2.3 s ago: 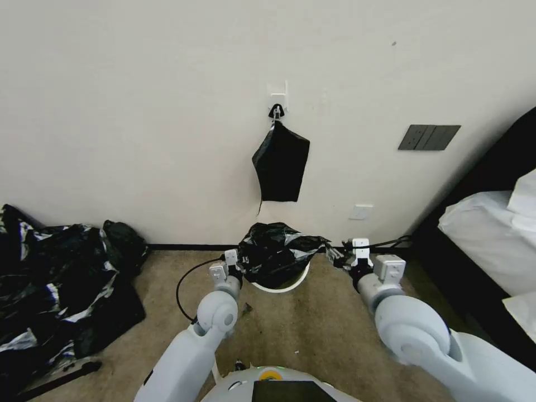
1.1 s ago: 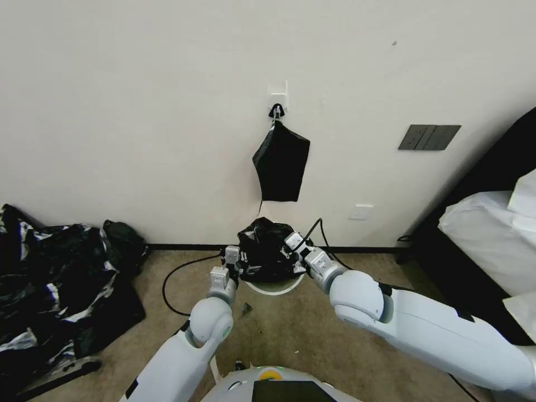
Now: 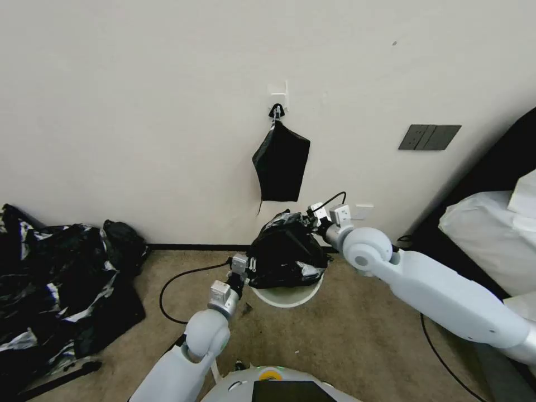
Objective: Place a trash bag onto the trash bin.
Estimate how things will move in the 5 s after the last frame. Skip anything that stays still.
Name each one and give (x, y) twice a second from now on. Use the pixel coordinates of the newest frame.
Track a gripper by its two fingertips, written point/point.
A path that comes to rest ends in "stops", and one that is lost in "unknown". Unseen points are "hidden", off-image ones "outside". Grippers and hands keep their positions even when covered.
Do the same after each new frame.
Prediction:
black trash bag: (286, 252) (287, 251) (288, 251) (286, 254) (278, 248) (276, 242) (277, 242) (277, 241) (273, 237) (268, 233) (265, 225)
white trash bin: (286, 265) (287, 262) (287, 261) (285, 262) (278, 256) (275, 251) (276, 249) (275, 245) (272, 240) (268, 235) (266, 226)
robot's left gripper: (256, 245)/(257, 246) (255, 239)/(256, 239) (259, 242)/(259, 243) (257, 244)/(258, 245) (248, 242)/(249, 242) (247, 232)/(247, 232) (250, 229)/(251, 229) (246, 229)/(246, 229) (242, 230)/(243, 230) (242, 227)/(243, 227) (232, 214)/(232, 214)
robot's right gripper: (300, 216)/(300, 216) (307, 225)/(306, 225) (311, 211)/(301, 214) (324, 205)/(301, 211) (317, 218)/(293, 222) (296, 247)/(276, 260) (292, 255)/(284, 261) (291, 274)/(289, 275) (288, 282)/(287, 284) (292, 285)/(291, 286) (298, 275)/(284, 270)

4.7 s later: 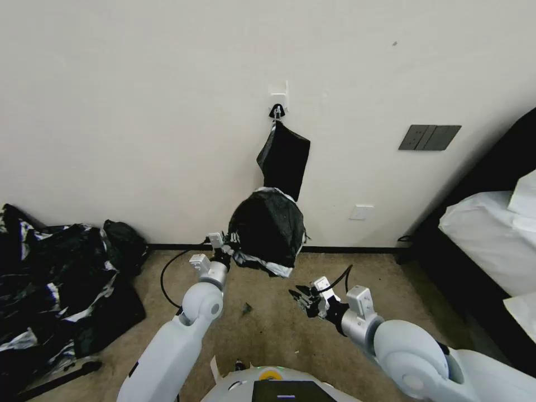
black trash bag: (266, 232) (265, 220) (270, 223) (274, 223) (277, 223) (278, 219) (272, 217) (266, 218) (265, 222) (268, 227) (271, 233)
white trash bin: (267, 233) (265, 222) (271, 223) (275, 223) (278, 222) (279, 220) (275, 217) (269, 219) (266, 222) (268, 228) (271, 234)
robot's left gripper: (237, 223)/(237, 223) (234, 213)/(234, 213) (238, 213)/(238, 212) (242, 210)/(243, 210) (244, 209)/(245, 209) (245, 208)/(245, 208) (241, 213)/(242, 213) (234, 219)/(235, 218) (231, 224)/(231, 224) (232, 228)/(232, 228) (241, 226)/(242, 226)
robot's right gripper: (296, 287)/(290, 290) (288, 275)/(275, 259) (277, 277)/(265, 252) (281, 278)/(269, 254) (281, 280)/(268, 256) (281, 287)/(266, 266) (295, 280)/(279, 260) (308, 274)/(291, 256) (322, 270)/(303, 252) (327, 234)/(303, 226) (314, 200)/(293, 193)

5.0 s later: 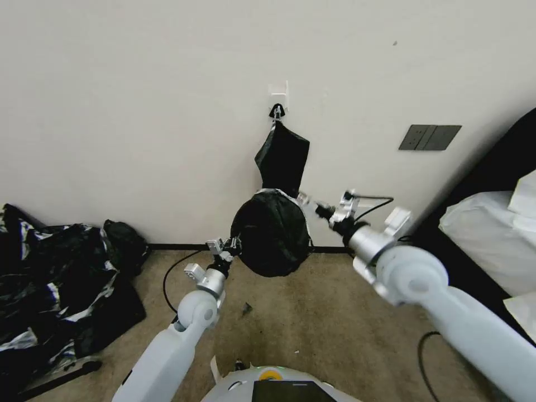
black trash bag: (271, 233) (271, 232) (272, 232) (274, 231) (277, 233) (279, 234) (276, 236) (271, 244) (274, 248) (277, 250) (280, 251)
white trash bin: (271, 234) (271, 233) (272, 232) (274, 232) (277, 234) (278, 235) (275, 238) (271, 246) (274, 249) (277, 251) (280, 252)
robot's left gripper: (241, 226)/(242, 226) (244, 223)/(245, 223) (244, 222)/(244, 222) (245, 222)/(245, 222) (247, 223)/(247, 223) (249, 222)/(249, 222) (241, 224)/(242, 224) (244, 235)/(244, 235) (245, 234)/(246, 234) stops
robot's right gripper: (314, 200)/(293, 193) (310, 201)/(299, 187) (304, 199)/(297, 190) (299, 195)/(298, 194) (303, 194)/(302, 194) (310, 197)/(310, 197) (320, 202)/(313, 198) (301, 215)/(280, 217) (275, 242)/(268, 241) stops

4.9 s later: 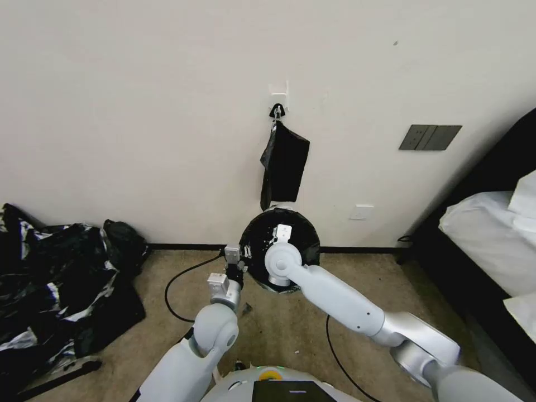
black trash bag: (280, 250) (283, 252) (280, 252) (274, 255) (279, 266) (287, 279) (291, 284) stops
white trash bin: (280, 252) (282, 253) (280, 254) (274, 257) (279, 269) (287, 283) (291, 288) stops
robot's left gripper: (248, 234)/(249, 234) (249, 236)/(250, 236) (249, 237)/(249, 237) (248, 244)/(248, 244) (257, 270)/(257, 270) (263, 278)/(263, 277) (253, 271)/(265, 268) (242, 258)/(265, 252) (170, 238)/(199, 244) (163, 267)/(195, 273) (163, 267)/(195, 272)
robot's right gripper: (270, 243)/(270, 243) (276, 244)/(276, 244) (275, 242)/(275, 242) (271, 244)/(258, 242) (311, 221)/(281, 222) (316, 216)/(286, 216) (319, 214)/(289, 213) (328, 215)/(298, 214) (359, 249)/(329, 251) (391, 279)/(355, 277) (391, 277)/(355, 276)

